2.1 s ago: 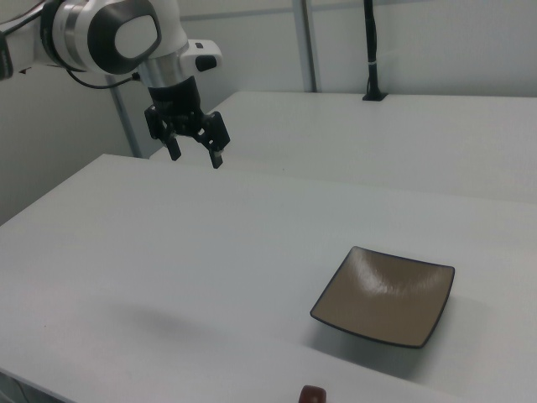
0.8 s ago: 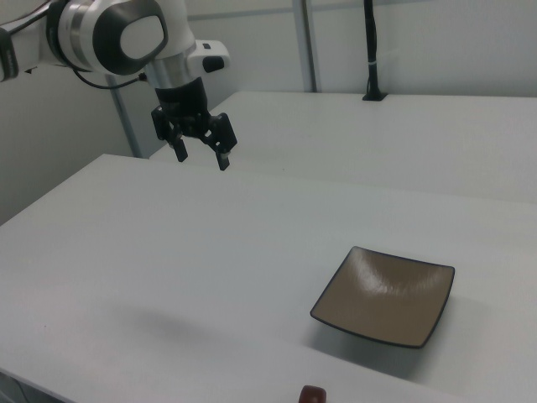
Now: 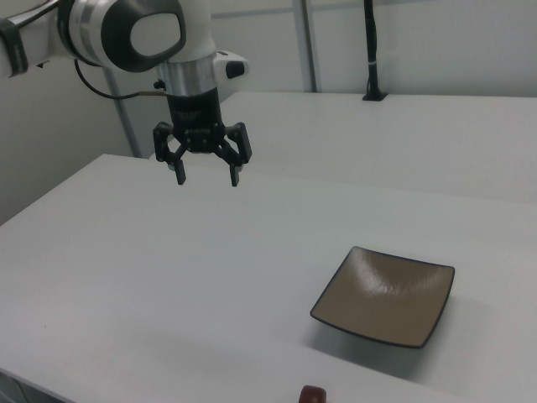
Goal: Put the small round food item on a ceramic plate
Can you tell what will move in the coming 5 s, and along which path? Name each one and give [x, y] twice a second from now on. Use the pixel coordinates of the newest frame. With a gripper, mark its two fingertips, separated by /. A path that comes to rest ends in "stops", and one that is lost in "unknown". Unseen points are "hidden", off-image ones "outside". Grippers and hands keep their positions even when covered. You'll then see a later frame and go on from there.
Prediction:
small dark red food item: [312, 401] [312, 401] [312, 401] [312, 401] [312, 401] [312, 401] [312, 401] [311, 401] [309, 401] [307, 401] [305, 370]
gripper: [234, 184]/[185, 183] [250, 194]/[201, 190] [277, 228]/[227, 220] [294, 276]/[244, 268] [308, 323]/[258, 314] [316, 360]/[265, 352] [333, 387]/[279, 384] [336, 400]/[284, 398] outside outside [318, 393]/[305, 392]

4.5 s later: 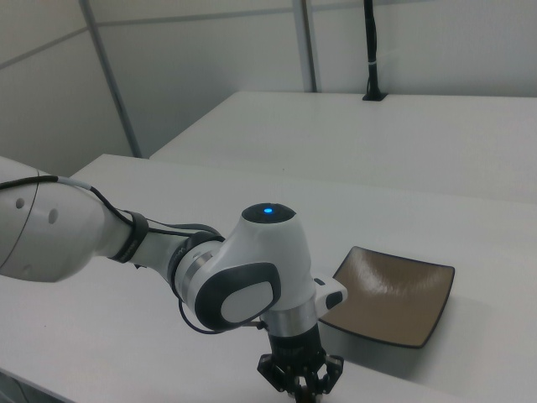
small dark red food item: [307, 401] [305, 366] [311, 329] [326, 288] [343, 270] [364, 286] [380, 299] [383, 305] stops
gripper: outside [318, 389]/[305, 388] [306, 303]/[292, 301] [312, 264]/[297, 262] [358, 269]/[344, 268] [382, 291]/[367, 290] [389, 300]/[375, 298] [394, 302]/[375, 299] [407, 289]/[361, 283] [359, 221]/[310, 214] [274, 166]/[228, 155]

